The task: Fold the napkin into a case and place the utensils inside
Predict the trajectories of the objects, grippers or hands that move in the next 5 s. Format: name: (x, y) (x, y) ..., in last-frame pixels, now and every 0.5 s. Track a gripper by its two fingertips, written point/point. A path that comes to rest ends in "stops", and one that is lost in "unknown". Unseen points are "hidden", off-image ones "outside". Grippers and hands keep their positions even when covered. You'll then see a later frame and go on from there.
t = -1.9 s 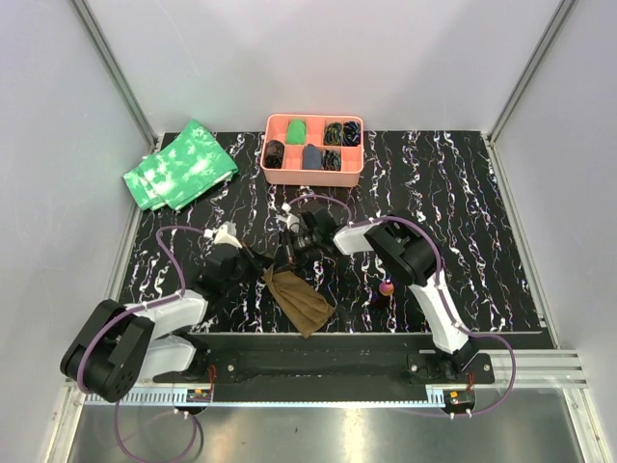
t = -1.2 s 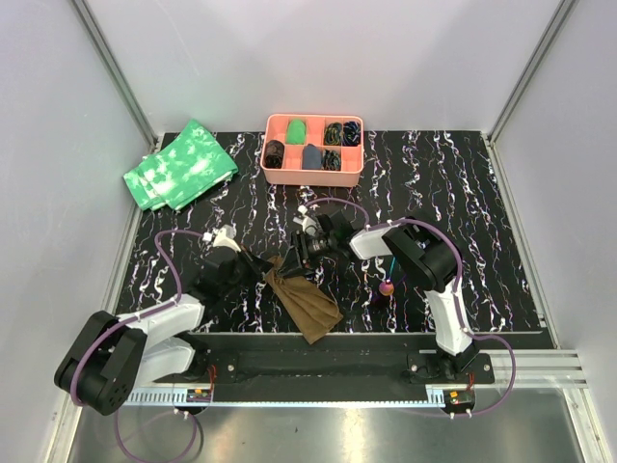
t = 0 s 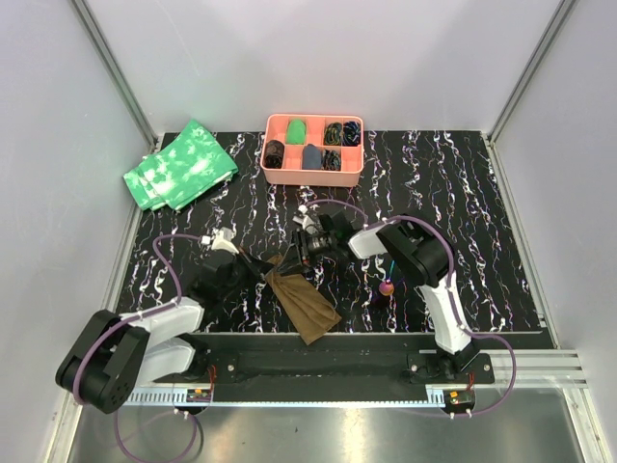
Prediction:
brown napkin: (304, 303) (304, 303) (304, 304) (304, 305) (305, 305) (302, 304) (305, 302) (312, 296) stops
robot's left gripper: (273, 264)/(273, 264) (272, 266)/(272, 266) (272, 267)/(272, 267) (274, 269)/(274, 269) (272, 272)/(272, 272) (261, 265)/(274, 260) (270, 305)/(271, 305) (289, 281)/(289, 281) (300, 306)/(301, 305) (304, 320)/(304, 320) (305, 321)/(305, 321)
robot's right gripper: (277, 272)/(281, 274) (279, 267)/(279, 267) (265, 277)/(265, 277) (279, 272)/(279, 272) (283, 271)/(283, 271) (303, 273)/(313, 271) (322, 287)/(335, 284) (327, 278)/(344, 276) (318, 300)/(339, 293) (322, 312)/(341, 304) (322, 311)/(342, 302)

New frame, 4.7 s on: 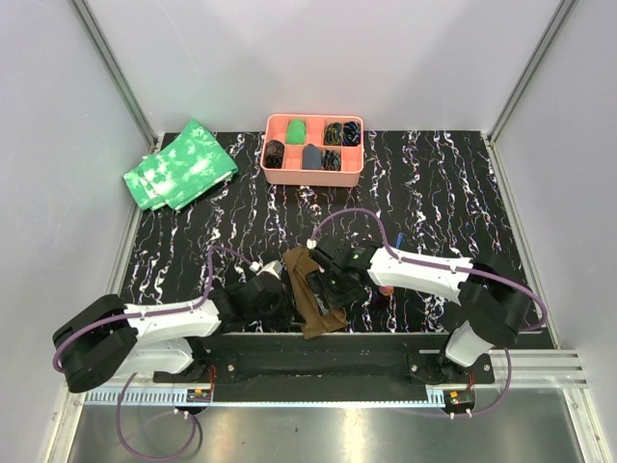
robot's left gripper: (304, 320)/(304, 320) (305, 321)/(305, 321) (305, 321)/(305, 321) (307, 320)/(308, 320) (309, 320)/(310, 320) (312, 319)/(312, 319) (311, 320)/(312, 320) (298, 322)/(298, 322) (306, 321)/(306, 321) (304, 322)/(304, 322) (288, 302)/(289, 302)
robot's right gripper: (322, 313)/(341, 305) (320, 313)/(340, 303) (317, 319)/(335, 310) (328, 313)/(333, 310) (331, 311)/(331, 311) (315, 311)/(315, 311) (315, 318)/(315, 318) (311, 318)/(311, 318) (310, 316)/(310, 316) (308, 318)/(308, 318) (300, 319)/(300, 319)

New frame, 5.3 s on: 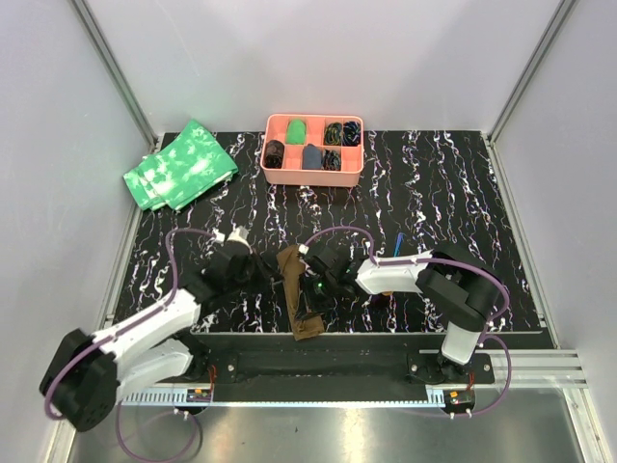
robot's left gripper: (283, 278)/(283, 278) (292, 277)/(292, 277) (287, 280)/(287, 280) (287, 278)/(287, 278) (287, 268)/(287, 268) (290, 274)/(290, 274) (291, 271)/(291, 271) (289, 271)/(289, 271) (286, 269)/(286, 269) (257, 251)/(258, 251) (223, 257)/(224, 256)
robot's right gripper: (298, 319)/(298, 319) (298, 319)/(298, 319) (301, 317)/(308, 317) (296, 288)/(300, 288) (294, 299)/(295, 299) (297, 298)/(298, 298) (298, 318)/(299, 318) (303, 308)/(311, 308) (293, 300)/(310, 295) (286, 292)/(307, 283) (286, 300)/(303, 291)

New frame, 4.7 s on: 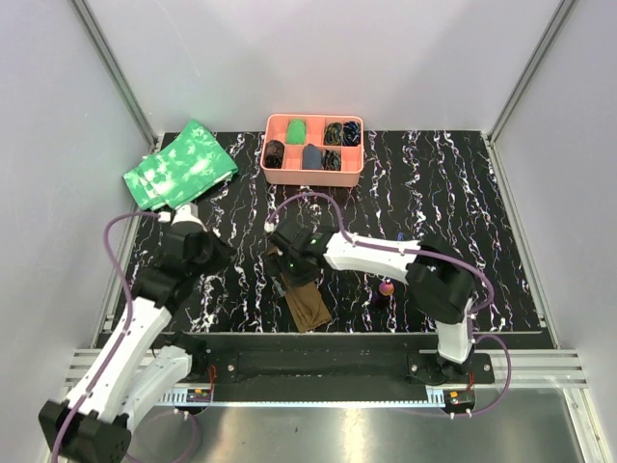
brown napkin: (300, 290) (300, 291) (296, 292) (272, 290) (265, 296) (278, 298) (294, 289) (296, 287) (288, 273) (278, 263) (278, 263)
robot's left gripper: (233, 251)/(234, 250) (222, 260)/(224, 259) (222, 261)/(224, 260) (220, 266)/(222, 265) (221, 267)/(222, 267) (235, 276)/(235, 276) (268, 267)/(268, 267) (282, 262)/(282, 261) (280, 260)/(280, 259) (264, 254)/(270, 250) (247, 260)/(250, 258)
robot's right gripper: (280, 294)/(300, 284) (285, 302)/(301, 293) (292, 300)/(297, 296) (276, 296)/(276, 296) (261, 296)/(261, 296) (276, 297)/(276, 297) (302, 282)/(308, 286) (301, 301)/(310, 300) (318, 308)/(322, 308) (339, 250)/(360, 250) (319, 256)/(331, 257)

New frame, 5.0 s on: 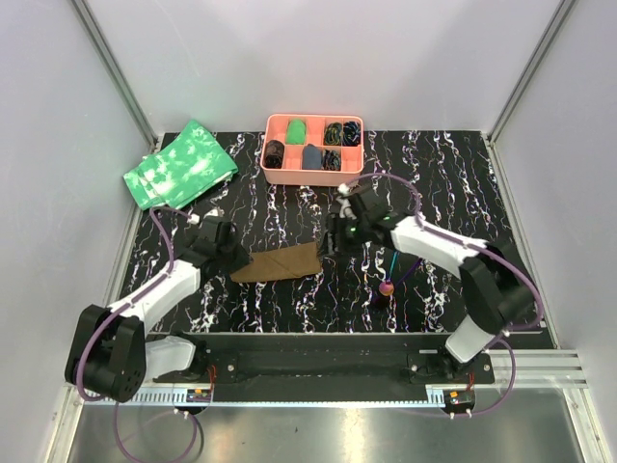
iridescent fork: (391, 268) (391, 268) (391, 268) (391, 268) (388, 264) (377, 258) (337, 273) (333, 274) (317, 258) (313, 253) (313, 252)
robot's left gripper: (247, 260)/(250, 258) (234, 263)/(237, 261) (254, 242)/(265, 238) (324, 270)/(337, 272) (316, 266)/(331, 268) (283, 245)/(300, 241) (292, 253)/(304, 246) (301, 251)/(305, 248) (285, 234)/(285, 234) (280, 234)/(280, 234) (280, 233)/(280, 233)
robot's right gripper: (319, 256)/(331, 257) (310, 263)/(314, 264) (347, 232)/(372, 239) (380, 266)/(400, 270) (387, 260)/(387, 260) (373, 253)/(373, 253) (329, 270)/(329, 270) (326, 272)/(326, 272) (334, 263)/(353, 260) (335, 255)/(345, 257) (340, 253)/(347, 255)

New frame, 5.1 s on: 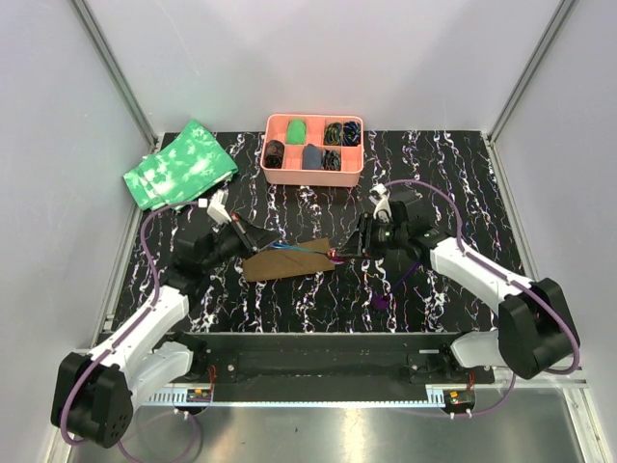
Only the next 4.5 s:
iridescent fork: (313, 252) (324, 242) (331, 247) (328, 252) (321, 251) (324, 249) (325, 251) (312, 252) (301, 253) (295, 254)
robot's left gripper: (280, 233)/(280, 233) (258, 234)/(268, 229) (257, 254)/(257, 254) (253, 260)/(253, 260) (253, 259)/(253, 259) (250, 259)/(250, 259) (249, 262)/(249, 262) stops
robot's right gripper: (339, 253)/(345, 255) (352, 246)/(352, 246) (363, 242)/(363, 242) (360, 245)/(360, 245) (349, 242)/(349, 242) (352, 240)/(352, 240) (353, 241)/(353, 241) (339, 242)/(339, 242) (326, 244)/(326, 244) (320, 246)/(320, 246)

